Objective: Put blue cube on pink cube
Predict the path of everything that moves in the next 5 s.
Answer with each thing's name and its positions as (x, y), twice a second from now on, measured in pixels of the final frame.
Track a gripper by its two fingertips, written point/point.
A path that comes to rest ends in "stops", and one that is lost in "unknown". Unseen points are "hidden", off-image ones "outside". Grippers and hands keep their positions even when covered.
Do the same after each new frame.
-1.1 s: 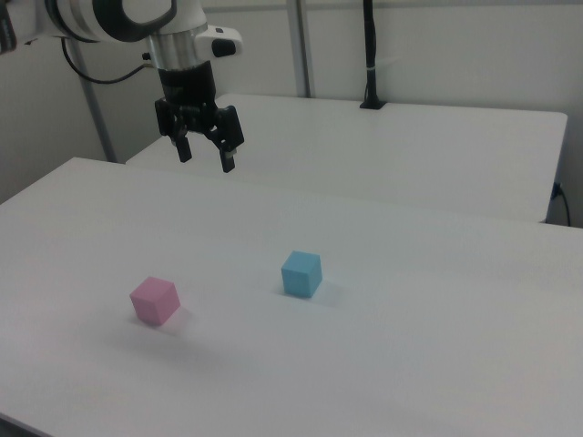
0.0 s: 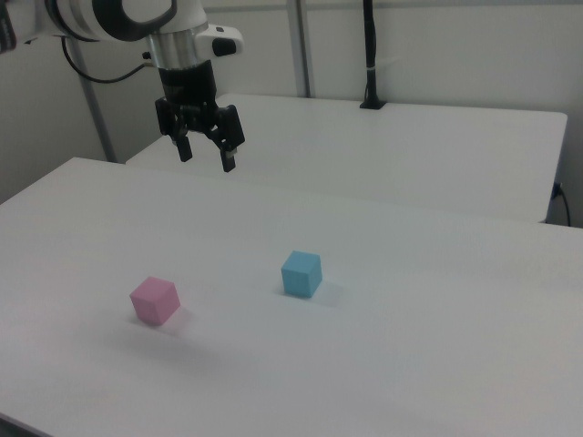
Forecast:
blue cube: (302, 274) (302, 274) (302, 274) (302, 274) (302, 274) (302, 274) (302, 274) (302, 275) (300, 265) (293, 237) (271, 213)
gripper: (227, 168)/(188, 159) (226, 168)/(186, 159) (237, 172)/(198, 164) (282, 182)/(242, 176) (306, 207)/(267, 202) (313, 247)/(276, 240) (317, 265)/(280, 259) (322, 277)/(285, 270) (315, 277)/(291, 273) (314, 266)/(290, 262) (293, 199)/(268, 195)

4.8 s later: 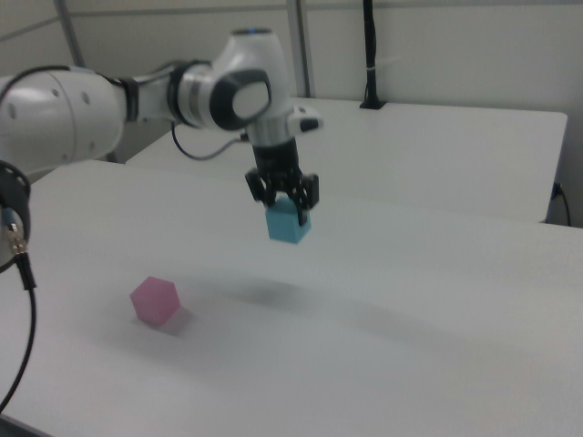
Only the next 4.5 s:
blue cube: (288, 219) (239, 199) (191, 179) (148, 167) (136, 201) (126, 233) (134, 248) (142, 263) (149, 276) (149, 276)
gripper: (301, 222)/(276, 218) (283, 183)/(258, 179) (216, 160)/(192, 155) (153, 170)/(128, 166) (118, 195)/(94, 191) (138, 240)/(117, 234) (155, 267)/(134, 261) (160, 273)/(139, 268) (164, 276)/(133, 269) (159, 248)/(127, 241)

